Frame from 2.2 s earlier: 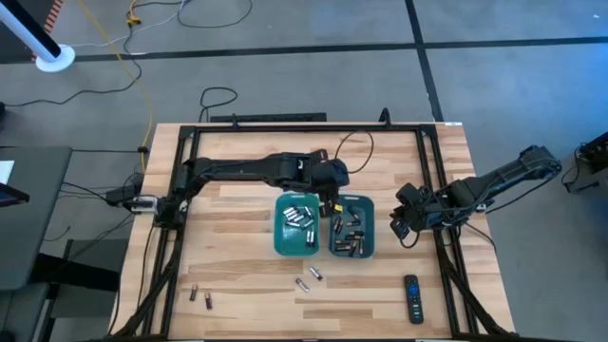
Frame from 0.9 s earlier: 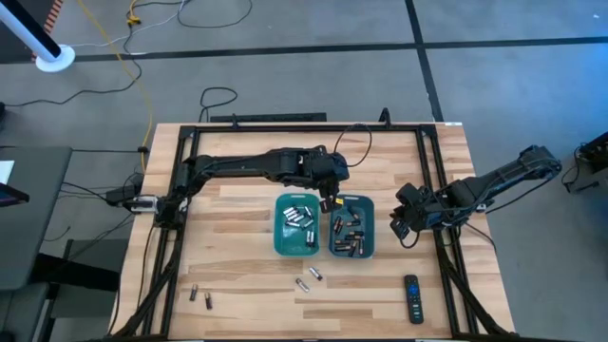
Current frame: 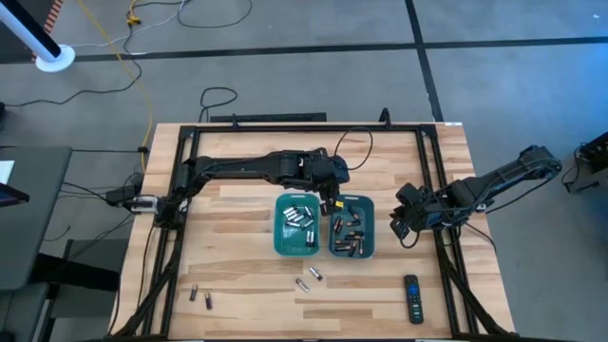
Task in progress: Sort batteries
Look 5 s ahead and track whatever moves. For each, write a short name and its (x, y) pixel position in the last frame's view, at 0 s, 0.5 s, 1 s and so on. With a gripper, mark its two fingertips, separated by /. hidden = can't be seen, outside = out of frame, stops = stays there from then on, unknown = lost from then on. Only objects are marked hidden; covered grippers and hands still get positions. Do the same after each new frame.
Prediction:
robot's left gripper: (336, 180)/(338, 187) (336, 180)/(338, 187) (336, 181)/(338, 188) (329, 181)/(331, 188) (312, 183)/(314, 190) (261, 213)/(265, 220) (204, 255)/(209, 257) (200, 266)/(209, 269) (191, 287)/(201, 290) (185, 288)/(194, 292) (188, 290)/(192, 294)

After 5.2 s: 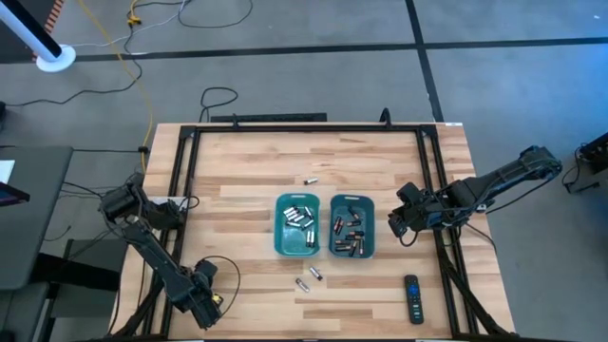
robot's left gripper: (189, 291)/(191, 292) (185, 276)/(187, 278) (211, 238)/(212, 240) (263, 202)/(265, 204) (327, 197)/(328, 199) (346, 221)/(347, 223) (345, 218)/(347, 226) (325, 202)/(327, 212) (276, 229)/(279, 238) (239, 259)/(240, 269) (237, 263)/(238, 272)
robot's right gripper: (388, 216)/(392, 212) (388, 216)/(392, 212) (387, 216)/(392, 212) (383, 218)/(388, 214) (380, 221)/(384, 215) (377, 222)/(382, 216) (378, 223)/(382, 218) (360, 231)/(362, 223) (331, 244)/(335, 235) (330, 285)/(337, 278) (318, 287)/(329, 279)

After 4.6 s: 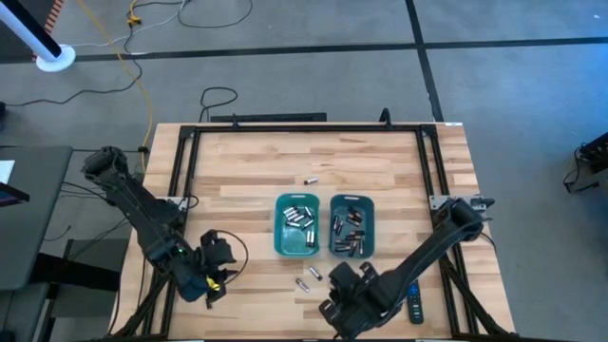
robot's right gripper: (330, 288)/(337, 281) (315, 284)/(326, 276) (310, 274)/(319, 267) (313, 281)/(319, 275) (313, 283)/(313, 283) (309, 286)/(313, 282) (302, 286)/(310, 279) (305, 287)/(311, 280) (306, 290)/(310, 285) (306, 296)/(308, 293) (308, 299)/(311, 296)

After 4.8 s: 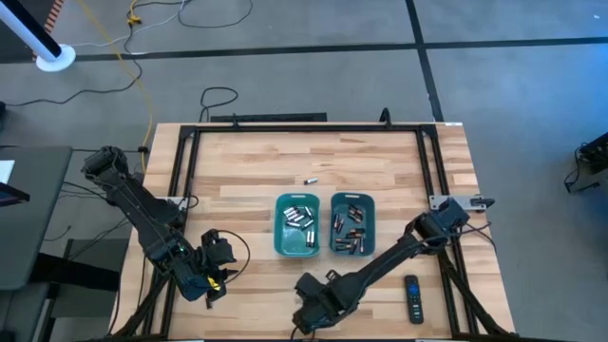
silver and black battery: hidden hidden hidden hidden hidden (314, 271) hidden (333, 260) stops
robot's right gripper: (309, 303)/(311, 301) (308, 290)/(310, 287) (308, 290)/(310, 287) (306, 292)/(312, 284) (310, 294)/(313, 290) (308, 300)/(310, 298) (301, 287)/(303, 285) (293, 240)/(295, 238) (297, 234)/(299, 232) stops

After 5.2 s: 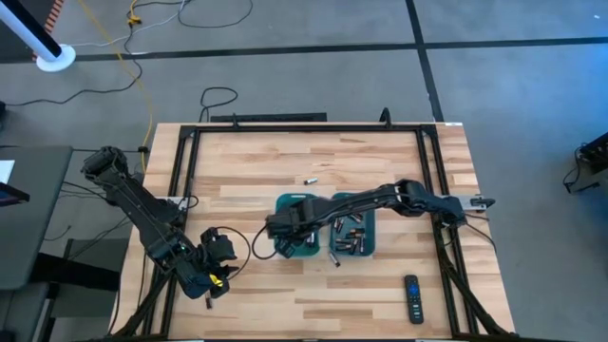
robot's right gripper: (294, 237)/(300, 231) (292, 229)/(298, 223) (297, 240)/(302, 233) (316, 245)/(322, 239) (350, 279)/(357, 275) (344, 298)/(350, 294) (335, 286)/(342, 280) (326, 269)/(335, 262) (327, 262)/(331, 260) (330, 267)/(330, 267) (332, 284)/(332, 284)

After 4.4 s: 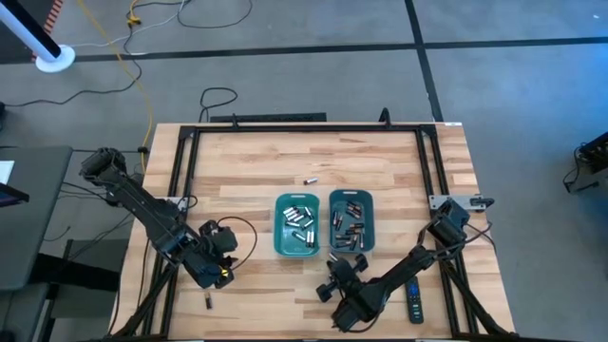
robot's left gripper: (235, 251)/(237, 259) (235, 251)/(238, 260) (228, 262)/(226, 271) (214, 285)/(206, 291) (208, 303)/(200, 308) (210, 299)/(202, 302) (213, 295)/(211, 296) (229, 273)/(227, 274) (255, 250)/(253, 252) (278, 228)/(277, 231) (301, 212)/(301, 215)
robot's right gripper: (328, 266)/(328, 265) (331, 281)/(331, 281) (342, 292)/(342, 292) (350, 307)/(350, 307) (349, 309)/(350, 309) (348, 310)/(348, 310) (347, 310)/(347, 310) (343, 316)/(344, 315) (357, 305)/(357, 305) (353, 275)/(353, 275) (372, 246)/(372, 246)

